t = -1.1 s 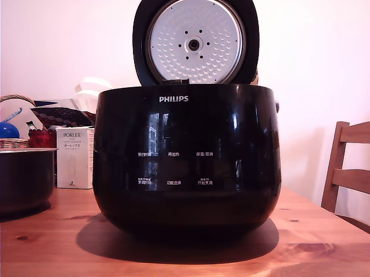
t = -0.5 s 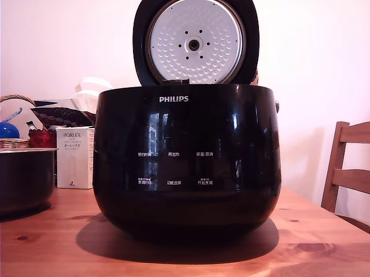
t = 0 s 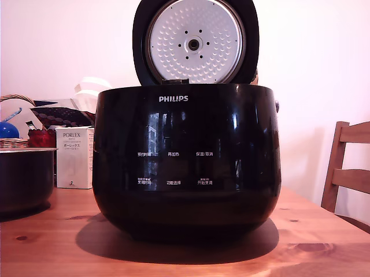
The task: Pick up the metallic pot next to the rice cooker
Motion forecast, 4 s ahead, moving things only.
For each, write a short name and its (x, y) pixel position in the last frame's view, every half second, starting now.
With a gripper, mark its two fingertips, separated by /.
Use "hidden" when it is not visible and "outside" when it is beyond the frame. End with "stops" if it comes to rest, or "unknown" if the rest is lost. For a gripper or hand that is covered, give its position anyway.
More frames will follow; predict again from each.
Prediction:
dark metallic pot: (23, 181) (23, 181) (23, 181) (23, 181) (19, 181) (17, 181) (18, 155) (17, 109) (16, 81)
robot gripper: outside outside outside (1, 156)/(0, 151) (4, 163)/(1, 158) (3, 163)/(1, 160) (6, 147)/(3, 144) outside outside

